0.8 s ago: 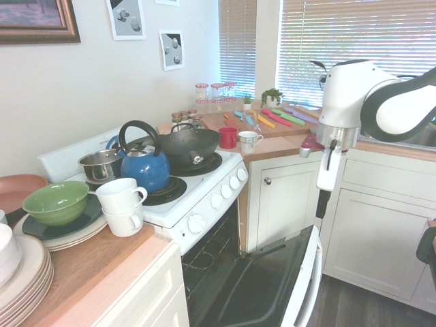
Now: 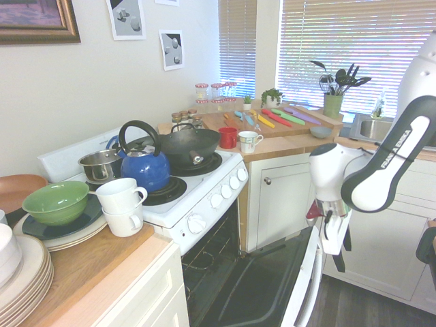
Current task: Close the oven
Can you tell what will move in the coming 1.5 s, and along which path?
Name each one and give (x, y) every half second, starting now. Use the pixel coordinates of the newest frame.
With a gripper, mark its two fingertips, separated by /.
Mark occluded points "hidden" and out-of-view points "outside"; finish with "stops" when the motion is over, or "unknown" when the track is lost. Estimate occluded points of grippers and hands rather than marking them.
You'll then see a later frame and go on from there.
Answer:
white oven door: (267, 285) (267, 285) (267, 285) (249, 276)
gripper: (304, 304)/(286, 323) outside outside (236, 314)/outside

